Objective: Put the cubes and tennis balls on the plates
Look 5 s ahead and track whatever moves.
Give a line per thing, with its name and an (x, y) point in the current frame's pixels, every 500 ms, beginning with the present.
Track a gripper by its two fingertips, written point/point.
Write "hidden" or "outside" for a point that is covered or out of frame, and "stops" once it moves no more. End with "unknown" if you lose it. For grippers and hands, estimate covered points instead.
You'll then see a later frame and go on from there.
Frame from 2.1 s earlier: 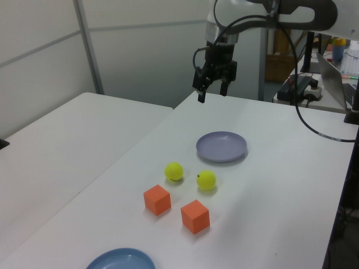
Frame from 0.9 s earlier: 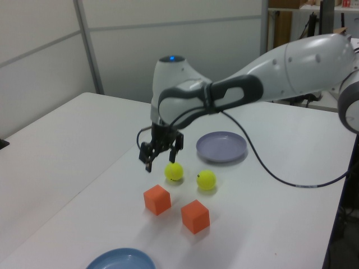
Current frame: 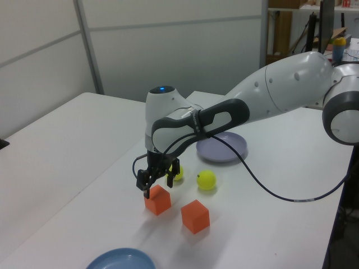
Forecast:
orange cube: (158, 200) (158, 200) (141, 199) (125, 248) (124, 260) (125, 265) stops
orange cube: (195, 216) (195, 216) (195, 216) (195, 216) (195, 216) (195, 216) (195, 216) (195, 216) (195, 216) (195, 216) (175, 211)
gripper: (169, 188)/(147, 198) (169, 195)/(150, 204) (149, 196)/(135, 202) (132, 239)/(116, 251) (128, 261)/outside (130, 254)/outside (162, 200)/(136, 215) (196, 196)/(171, 209) (204, 203)/(180, 216) (203, 212)/(181, 224) (180, 206)/(164, 215)

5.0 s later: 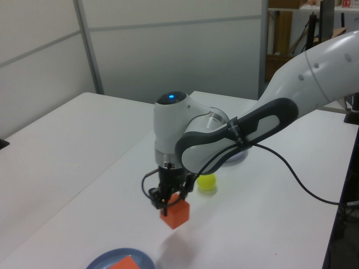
orange cube: (175, 211) (144, 229) (126, 251) (122, 257) (119, 258) stops
yellow tennis ball: (206, 180) (206, 180) hidden hidden (206, 180) (206, 180) (206, 180) (206, 180) (208, 179) (211, 151) (224, 146)
gripper: (180, 206)/(164, 215) (151, 220)/(133, 230) (132, 245)/(113, 255) (132, 249)/(106, 264) (150, 196)/(120, 209) (194, 157)/(172, 169) (219, 157)/(200, 168) (217, 174)/(200, 186) (214, 177)/(200, 185) (218, 149)/(205, 155) (231, 146)/(217, 150)

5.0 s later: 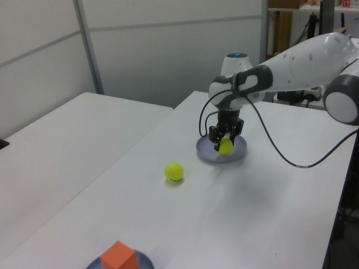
yellow tennis ball: (174, 171) (174, 171) (174, 171) (174, 171) (175, 171) (182, 152) (199, 136) (207, 139) (205, 143) stops
gripper: (231, 146)/(217, 150) (224, 133)/(206, 140) (190, 147)/(172, 152) (187, 161)/(168, 168) (186, 169)/(168, 176) (182, 158)/(168, 162) (213, 132)/(199, 134) (220, 137)/(204, 141) (221, 121)/(202, 126) (212, 109)/(191, 115) (212, 108)/(191, 115)

